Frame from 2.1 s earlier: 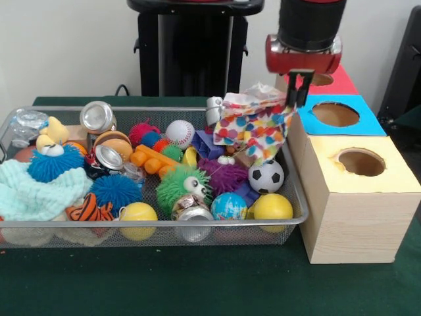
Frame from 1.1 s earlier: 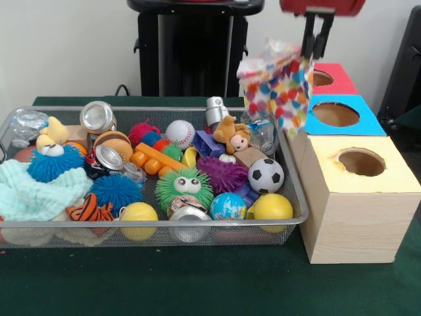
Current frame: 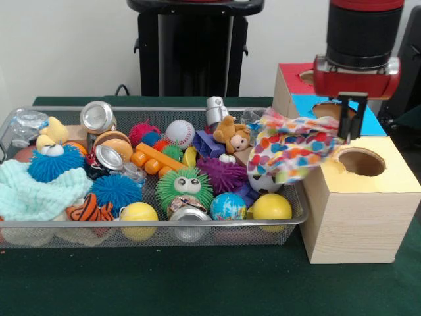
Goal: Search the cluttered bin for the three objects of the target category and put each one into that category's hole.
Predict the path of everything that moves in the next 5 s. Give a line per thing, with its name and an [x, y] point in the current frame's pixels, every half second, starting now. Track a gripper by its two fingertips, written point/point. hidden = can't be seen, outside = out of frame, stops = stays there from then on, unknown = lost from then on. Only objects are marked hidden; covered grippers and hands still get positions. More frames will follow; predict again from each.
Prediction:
polka-dot paper: [291, 145] [311, 125] [305, 134] [297, 158] [302, 158] [300, 103] [272, 62] [260, 20] [262, 4] [276, 12] [308, 43]
yellow ball: [272, 213] [273, 213] [273, 213] [271, 212] [264, 211] stops
gripper: [345, 139]/[345, 139] [354, 104]/[354, 104] [332, 127]/[332, 127] [320, 165]/[320, 165] [345, 153]/[345, 153] [330, 75]/[330, 75] [297, 38]/[297, 38] outside outside outside [347, 9]/[347, 9]

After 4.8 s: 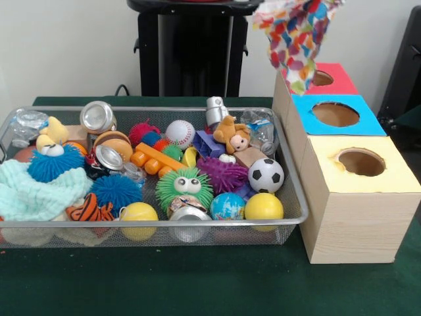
polka-dot paper: [297, 34] [325, 57] [354, 90] [344, 122] [316, 152] [304, 169] [310, 169] [328, 147] [327, 139] [326, 139] [330, 140]
gripper: outside [363, 22]/[363, 22] [394, 54]/[394, 54] [383, 105]/[383, 105] [335, 155]/[335, 155] [312, 169]/[312, 169] [358, 147]/[358, 147] [376, 117]/[376, 117] [361, 110]/[361, 110] [362, 111]/[362, 111] [375, 118]/[375, 118]

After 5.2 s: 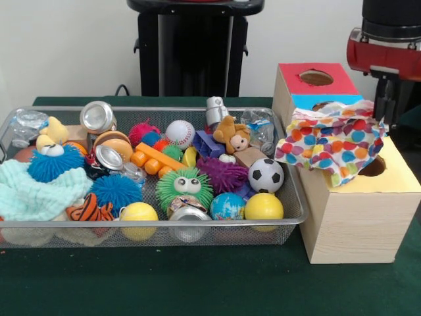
polka-dot paper: [333, 141] [322, 145] [326, 146] [326, 151] [329, 144] [326, 139] [326, 140] [331, 144] [335, 149] stops
gripper: [379, 122]/[379, 122] [368, 140]/[368, 140] [331, 178]/[331, 178] [328, 183]/[328, 183] [345, 180]/[345, 180] [361, 174]/[361, 174] [349, 180]/[349, 180] [349, 193]/[349, 193] [355, 202]/[355, 202] stops

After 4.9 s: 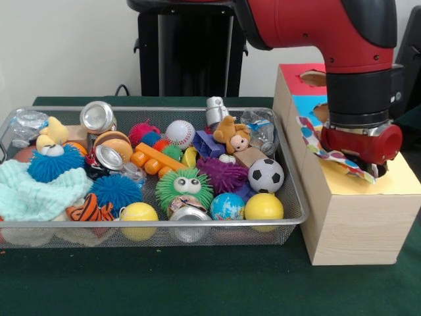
polka-dot paper: [337, 150] [338, 149] [339, 145] [338, 135] [334, 133] [333, 133] [334, 133] [340, 134] [343, 135] stops
gripper: [358, 202]/[358, 202] [357, 202]/[357, 202] [356, 197]/[354, 197] [358, 177]/[352, 175] [360, 165]/[351, 162] [361, 166]/[350, 162] [360, 159]/[347, 154] [338, 122]/[320, 114] [321, 102]/[300, 90] [327, 101]/[305, 89] [351, 118]/[329, 108]

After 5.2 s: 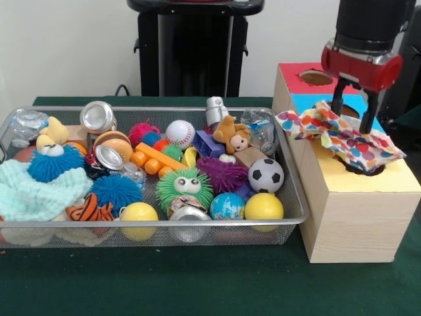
polka-dot paper: [344, 136] [346, 139] [337, 135] [337, 135] [349, 141] [370, 154] [368, 159] [366, 162] [362, 162] [350, 159] [344, 158]
gripper: [356, 132]/[334, 122] [355, 147]/[333, 138] [336, 139]/[336, 139] [336, 139]/[336, 139] [348, 143]/[348, 143] [375, 164]/[375, 164] [372, 172]/[372, 172] [370, 174]/[370, 174] [367, 175]/[367, 175] [347, 175]/[347, 175] [339, 175]/[339, 175]

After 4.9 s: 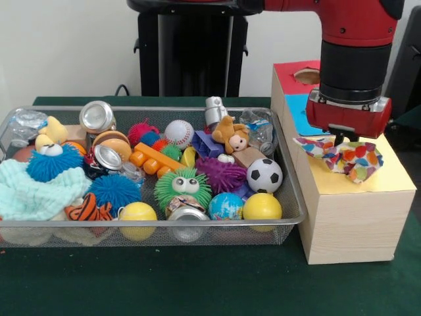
polka-dot paper: [343, 158] [349, 159] [357, 165] [362, 168] [362, 168] [362, 167] [362, 165] [364, 161] stops
gripper: [338, 174]/[338, 174] [343, 179]/[343, 179] [351, 195]/[351, 195] [357, 204]/[357, 204] [356, 205]/[356, 205] [355, 205]/[351, 204] [350, 198]/[343, 196] [348, 125]/[337, 121] [325, 91]/[297, 82] [330, 105]/[302, 96] [352, 150]/[335, 144]

